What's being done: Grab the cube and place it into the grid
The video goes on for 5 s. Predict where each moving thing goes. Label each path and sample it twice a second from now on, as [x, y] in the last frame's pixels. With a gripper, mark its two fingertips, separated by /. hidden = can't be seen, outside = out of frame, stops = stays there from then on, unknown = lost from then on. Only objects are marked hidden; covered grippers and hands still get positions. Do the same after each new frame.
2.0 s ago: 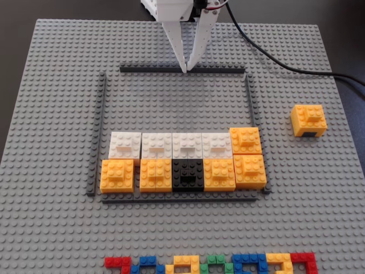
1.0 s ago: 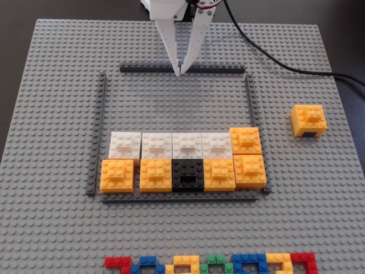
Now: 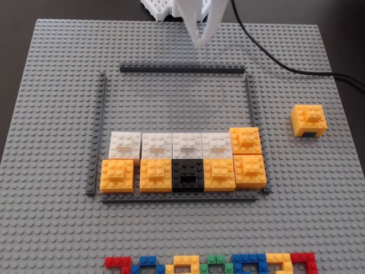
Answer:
white gripper: [197, 47]/[201, 45] [229, 22]/[233, 20] [271, 23]/[275, 21] [304, 43]/[309, 41] [317, 71]/[331, 71] [306, 92]/[342, 94] [303, 102]/[347, 104] [303, 106]/[344, 107] [302, 110]/[339, 111] [302, 113]/[334, 115] [303, 116]/[324, 115]

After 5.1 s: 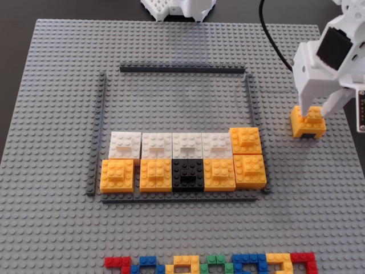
yellow brick cube with black mark: [308, 122] [306, 122] [306, 94] [283, 73] [242, 90] [240, 99] [238, 107] [240, 114] [242, 120] [242, 124] [242, 124]
white gripper: [303, 116]/[322, 115] [302, 116]/[321, 115] [301, 88]/[321, 86] [277, 63]/[298, 62] [234, 83]/[254, 82] [233, 92]/[252, 91] [231, 101]/[251, 100] [233, 108]/[252, 107] [235, 115]/[254, 114] [236, 118]/[256, 117] [236, 118]/[262, 118]

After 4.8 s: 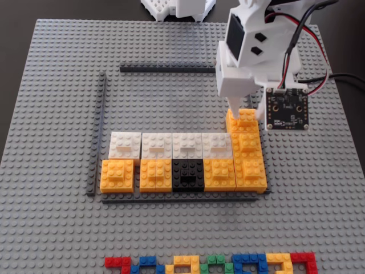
white gripper: [236, 118]/[258, 118] [236, 118]/[269, 118] [234, 115]/[266, 115] [234, 100]/[264, 99] [238, 56]/[248, 53] [221, 14]/[225, 11] outside outside [198, 55]/[202, 53] [194, 71]/[198, 69] [189, 80]/[193, 78]

